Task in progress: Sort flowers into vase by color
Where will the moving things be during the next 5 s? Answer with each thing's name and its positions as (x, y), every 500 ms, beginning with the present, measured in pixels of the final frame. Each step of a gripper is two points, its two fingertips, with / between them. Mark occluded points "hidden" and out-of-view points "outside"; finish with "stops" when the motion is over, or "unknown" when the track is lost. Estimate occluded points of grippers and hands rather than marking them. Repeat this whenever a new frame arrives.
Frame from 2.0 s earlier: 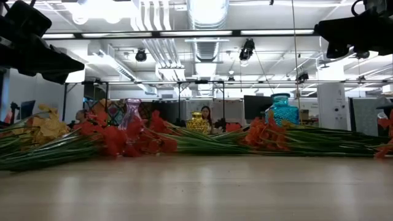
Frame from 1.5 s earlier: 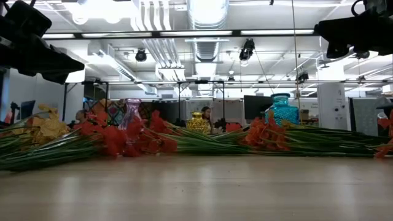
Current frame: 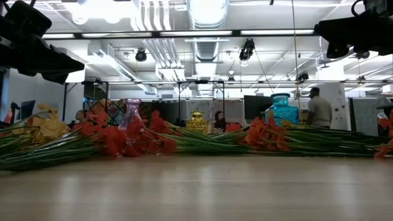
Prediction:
robot's left gripper: (81, 67)/(81, 67) (81, 67)/(81, 67) outside outside outside (106, 6)/(106, 6) (103, 23)/(103, 23) (105, 17)/(105, 17) (105, 18)/(105, 18) (105, 16)/(105, 16) (106, 14)/(106, 14)
robot's right gripper: (316, 35)/(314, 36) (316, 35)/(314, 36) (312, 30)/(310, 34) (318, 9)/(315, 13) (304, 0)/(301, 5) outside (242, 12)/(241, 15) (215, 47)/(214, 48) (212, 59)/(211, 61) (212, 63)/(211, 66) (217, 86)/(216, 87)

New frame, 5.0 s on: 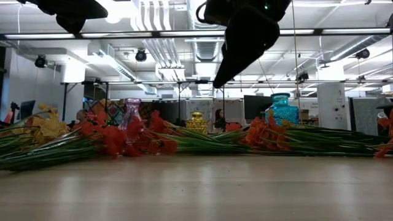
red flower bunch: (184, 140) (184, 140) (184, 140) (184, 140) (184, 140) (184, 140) (186, 138) (188, 132) (194, 71) (207, 20) (221, 12)
robot's left gripper: (106, 14)/(106, 14) (106, 13)/(106, 13) (106, 13)/(106, 13) (107, 13)/(107, 13) (108, 13)/(108, 13) (108, 11)/(108, 11) (108, 11)/(108, 11) (108, 10)/(108, 10) (109, 8)/(109, 8) stops
robot's right gripper: (217, 86)/(216, 87) (226, 112)/(224, 110) (231, 123)/(230, 121) (219, 123)/(220, 122) (210, 121)/(213, 122) (208, 154)/(211, 147) (206, 151)/(210, 148) (208, 148)/(208, 148) (204, 90)/(204, 90) (200, 1)/(200, 2) outside

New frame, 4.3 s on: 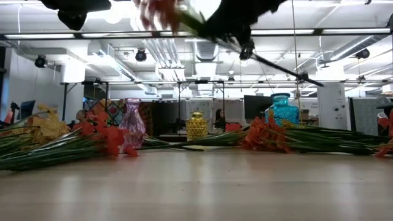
red flower bunch: (198, 26) (220, 12) (223, 12) (239, 12) (256, 11) (269, 12) (270, 17) (270, 23) (269, 29) (268, 36) (266, 43)
robot's left gripper: (109, 6)/(109, 6) (109, 6)/(109, 6) (110, 5)/(110, 5) (110, 4)/(110, 4) outside stops
robot's right gripper: (200, 29)/(200, 30) outside outside outside outside (266, 7)/(267, 7) (266, 16)/(267, 16) (267, 26)/(268, 26) (266, 27)/(268, 28) (263, 32)/(267, 35) (260, 36)/(267, 40)

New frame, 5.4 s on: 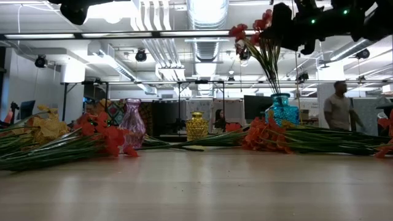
robot's left gripper: outside outside outside outside outside outside outside outside outside (51, 50)/(51, 50) (88, 30)/(88, 30)
robot's right gripper: (259, 36)/(267, 42) (266, 44)/(277, 49) (279, 48)/(291, 53) (283, 46)/(294, 53) (307, 59)/(316, 67) (332, 60)/(333, 69) (368, 47)/(358, 59) (362, 50)/(353, 60) (333, 69)/(330, 72) (329, 61)/(327, 66) (328, 60)/(328, 66)

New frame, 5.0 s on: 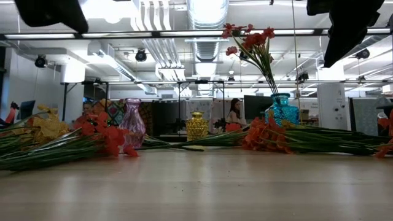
yellow flower bunch: (34, 130) (34, 130) (34, 130) (34, 130) (34, 130) (35, 130) (47, 117) (76, 64) (109, 15) (154, 7) (149, 19)
red flower bunch: (72, 147) (72, 147) (72, 147) (72, 147) (72, 147) (74, 147) (80, 148) stops
robot's left gripper: (85, 30)/(85, 30) (89, 26)/(89, 26) (22, 43)/(23, 40) outside outside outside outside outside (116, 9)/(116, 9) outside (148, 17)/(148, 17)
robot's right gripper: (328, 60)/(328, 66) (334, 59)/(331, 66) (337, 59)/(333, 66) (335, 60)/(330, 66) (330, 60)/(326, 65) (329, 59)/(325, 65) (327, 59)/(323, 65) (327, 59)/(323, 65) (317, 58)/(315, 63) (306, 51)/(304, 57) (305, 50)/(303, 56)

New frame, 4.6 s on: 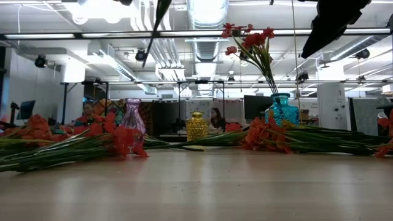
yellow flower bunch: (163, 6) (146, 22) (141, 32) (139, 37) (137, 58) (139, 66) stops
robot's left gripper: outside (146, 23)/(146, 23) (139, 36)/(139, 36) (138, 42)/(139, 42) (135, 54)/(138, 52) (121, 76)/(124, 74) (95, 64)/(93, 52) (72, 15)/outside (63, 25)/(41, 1) (74, 22)/(58, 1) (60, 7)/outside
robot's right gripper: (306, 51)/(304, 57) (304, 49)/(302, 55) (300, 47)/(299, 53) (299, 47)/(298, 53) (298, 46)/(300, 54) (298, 45)/(300, 54) (304, 44)/(308, 56) (323, 71)/(330, 82) (380, 50)/(386, 59) outside outside

